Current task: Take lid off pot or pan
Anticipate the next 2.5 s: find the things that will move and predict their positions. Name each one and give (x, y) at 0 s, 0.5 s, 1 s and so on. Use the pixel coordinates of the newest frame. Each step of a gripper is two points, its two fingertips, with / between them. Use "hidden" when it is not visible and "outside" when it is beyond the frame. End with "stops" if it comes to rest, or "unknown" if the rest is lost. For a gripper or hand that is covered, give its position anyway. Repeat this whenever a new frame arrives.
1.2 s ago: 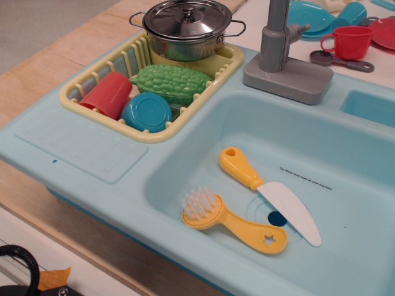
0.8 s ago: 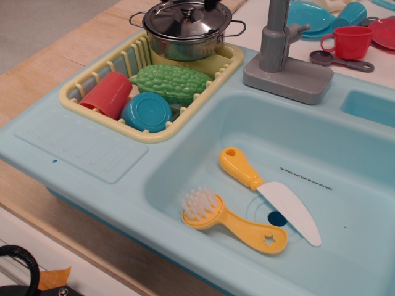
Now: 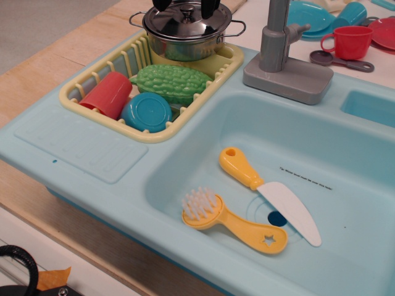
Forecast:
steel pot lid: (188, 18) (187, 19) (187, 10) (167, 17) (134, 46) (111, 78)
black robot gripper: (162, 10)/(206, 18) (171, 18)/(198, 22) (178, 10)/(192, 11) (157, 19)/(174, 19) (123, 49)/(145, 51) (100, 82)/(122, 83)

